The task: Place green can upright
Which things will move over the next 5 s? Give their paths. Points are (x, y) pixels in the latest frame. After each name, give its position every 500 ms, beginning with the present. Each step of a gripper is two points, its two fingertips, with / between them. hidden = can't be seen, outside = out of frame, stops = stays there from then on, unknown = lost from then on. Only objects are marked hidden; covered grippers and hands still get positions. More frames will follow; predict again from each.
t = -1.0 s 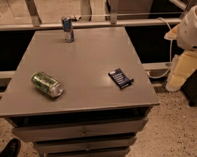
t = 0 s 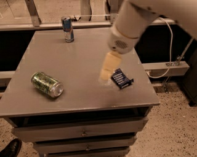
green can: (47, 84) (47, 84) (47, 84) (47, 84) (47, 84) (48, 81) (52, 73) (49, 62) (46, 52) (49, 52) (48, 51)
robot gripper: (103, 82)/(118, 46) (68, 82)/(86, 48) (46, 85)/(65, 51) (33, 91)/(53, 59) (27, 95)/(49, 65) (38, 87)/(48, 73) (41, 77)/(51, 64) (35, 64)/(45, 52) (32, 52)/(42, 40) (35, 51)/(44, 38) (34, 51)/(43, 37)

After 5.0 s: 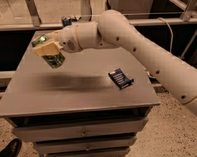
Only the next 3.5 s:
green can: (48, 51) (49, 57) (52, 64) (54, 68) (56, 73) (59, 76) (62, 78) (59, 78)
robot gripper: (34, 51)/(43, 37) (36, 55)/(44, 42) (40, 62)/(50, 49) (42, 67)/(53, 54) (45, 72)/(56, 58) (49, 77)/(60, 62) (56, 82)/(65, 63) (75, 85)/(85, 53)

